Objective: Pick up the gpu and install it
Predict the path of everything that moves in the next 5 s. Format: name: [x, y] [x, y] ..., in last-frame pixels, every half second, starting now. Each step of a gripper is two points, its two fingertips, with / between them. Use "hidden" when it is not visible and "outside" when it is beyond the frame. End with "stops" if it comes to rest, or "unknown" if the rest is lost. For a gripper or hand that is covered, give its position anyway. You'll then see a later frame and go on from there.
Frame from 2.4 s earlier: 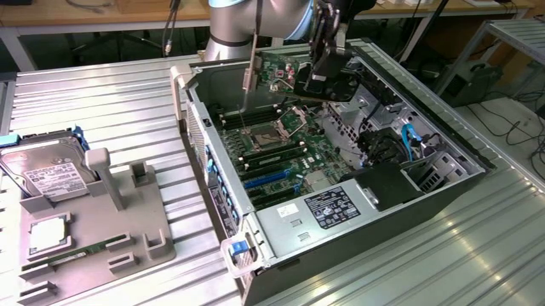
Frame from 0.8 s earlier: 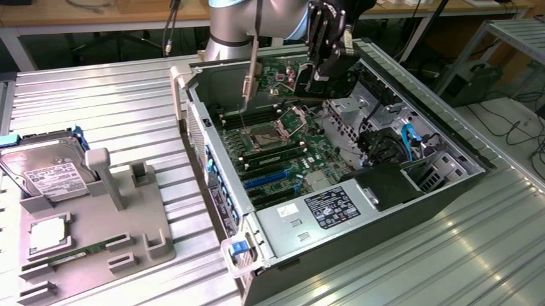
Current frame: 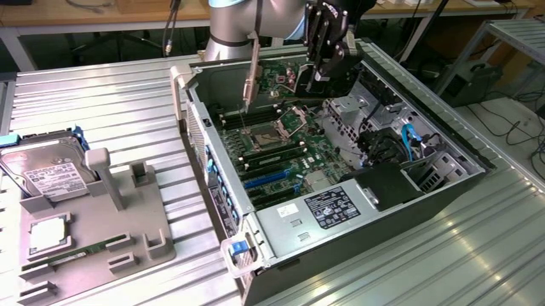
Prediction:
green graphics card: [302, 79] [302, 80] [302, 80] [302, 81] [301, 83] [301, 85] [300, 87] [299, 90] stops
gripper: [310, 83]/[314, 90] [309, 83]/[314, 90] [309, 83]/[314, 91] [309, 83]/[314, 91] [308, 83]/[314, 91] [308, 85]/[314, 93] [308, 87]/[314, 95] [307, 91]/[313, 99] stops

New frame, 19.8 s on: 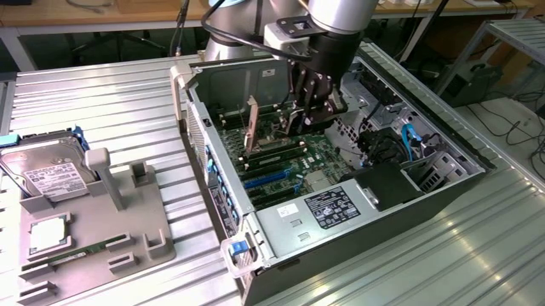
green graphics card: [291, 122] [291, 123] [291, 124] [290, 126] [290, 127] [289, 130] [288, 133] [287, 134] [286, 137] [284, 139] [280, 143]
gripper: [298, 123]/[303, 131] [298, 124]/[303, 131] [298, 126]/[303, 133] [297, 127]/[302, 134] [297, 128]/[302, 135] [296, 132]/[301, 139] [295, 135]/[299, 143] [294, 138]/[299, 145] [293, 140]/[297, 147] [291, 142]/[295, 150] [283, 148]/[287, 155]

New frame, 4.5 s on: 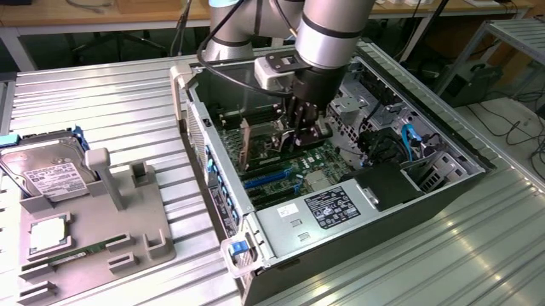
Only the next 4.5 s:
green graphics card: [284, 139] [280, 143] [277, 146] [274, 150] [271, 153] [269, 157] [267, 160] [266, 162] [264, 165] [263, 167]
gripper: [291, 142]/[295, 150] [283, 148]/[287, 155] [282, 151]/[286, 158] [282, 153]/[286, 161] [281, 155]/[285, 163] [279, 157]/[284, 164] [278, 159]/[282, 166] [277, 161]/[281, 168] [275, 163]/[279, 171] [274, 165]/[278, 173]

